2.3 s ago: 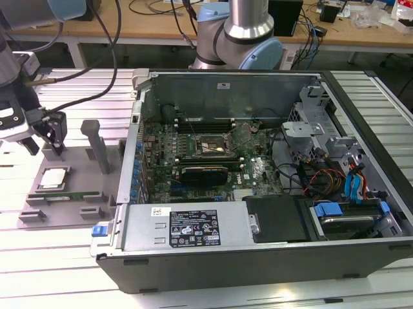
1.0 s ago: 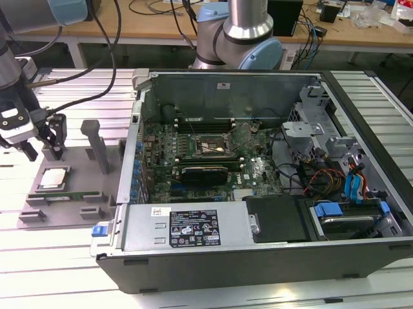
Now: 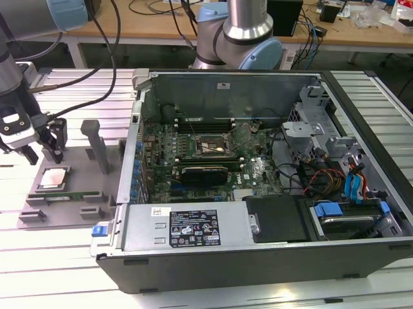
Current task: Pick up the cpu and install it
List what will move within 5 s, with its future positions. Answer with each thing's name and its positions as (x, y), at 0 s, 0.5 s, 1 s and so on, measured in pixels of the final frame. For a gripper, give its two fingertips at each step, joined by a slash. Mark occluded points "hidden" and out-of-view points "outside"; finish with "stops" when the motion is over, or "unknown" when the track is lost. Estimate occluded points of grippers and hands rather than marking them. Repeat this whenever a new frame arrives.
gripper: (62, 163)/(40, 164) (63, 164)/(41, 165) (64, 165)/(42, 167) (64, 166)/(42, 168) (65, 167)/(43, 168) (65, 168)/(44, 169) (66, 169)/(45, 171) (67, 170)/(45, 172) (67, 171)/(46, 173) (66, 176)/(45, 178) (66, 177)/(45, 178)

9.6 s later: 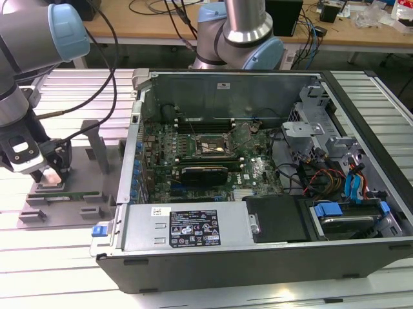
square silver CPU: (52, 177) (50, 175) (48, 173) (47, 171) (45, 169) (43, 166) (41, 163) (39, 160) (36, 156) (34, 153) (32, 150)
gripper: (67, 179)/(45, 181) (66, 177)/(44, 179) (64, 175)/(43, 177) (63, 172)/(41, 174) (62, 171)/(40, 172) (60, 167)/(37, 169) (58, 163)/(34, 165) (56, 160)/(33, 162) (54, 157)/(30, 158) (53, 154)/(29, 156) (51, 151)/(27, 153)

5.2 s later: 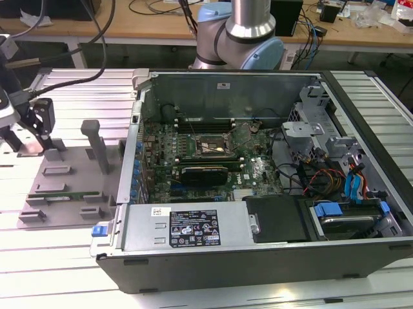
square silver CPU: (31, 148) (29, 145) (26, 141) (25, 138) (23, 136) (21, 133) (20, 131) (18, 127) (15, 124) (13, 120) (11, 117)
gripper: (50, 150)/(25, 151) (49, 147)/(24, 149) (46, 143)/(21, 145) (45, 141)/(19, 143) (44, 138)/(18, 140) (42, 136)/(16, 137) (40, 133)/(14, 134) (39, 130)/(12, 132) (37, 127)/(10, 129) (35, 124)/(8, 126) (34, 121)/(6, 123)

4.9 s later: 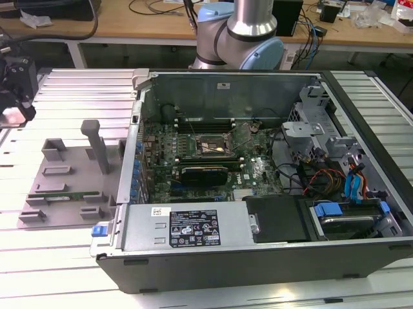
square silver CPU: (12, 118) (8, 112) (5, 106) (2, 102) (1, 98) (1, 94) (1, 92) (2, 91) (6, 90) (15, 92) (25, 97)
gripper: (34, 121)/(6, 123) (33, 119)/(5, 121) (30, 115)/(2, 117) (25, 107)/outside (24, 104)/outside (21, 100)/outside (19, 97)/outside (21, 95)/outside (29, 95)/outside (39, 97)/(9, 98) (48, 102)/(19, 104)

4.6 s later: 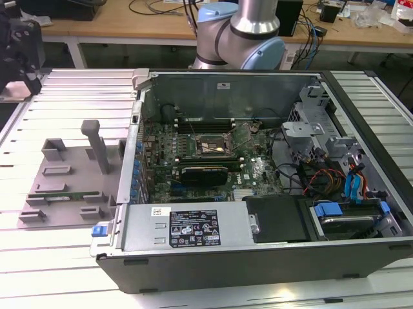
square silver CPU: (17, 92) (26, 98) (37, 103) (50, 105) (62, 107) (74, 109) (85, 108) (95, 108) (102, 108) (109, 108) (116, 108)
gripper: (41, 97)/(11, 99) (50, 103)/(21, 105) (57, 109)/(29, 111) (71, 113)/(43, 114) (83, 113)/(56, 114) (94, 113)/(66, 114) (105, 112)/(78, 114) (114, 112)/(87, 114) (119, 112)/(93, 114) (126, 112)/(99, 114) (132, 112)/(106, 114)

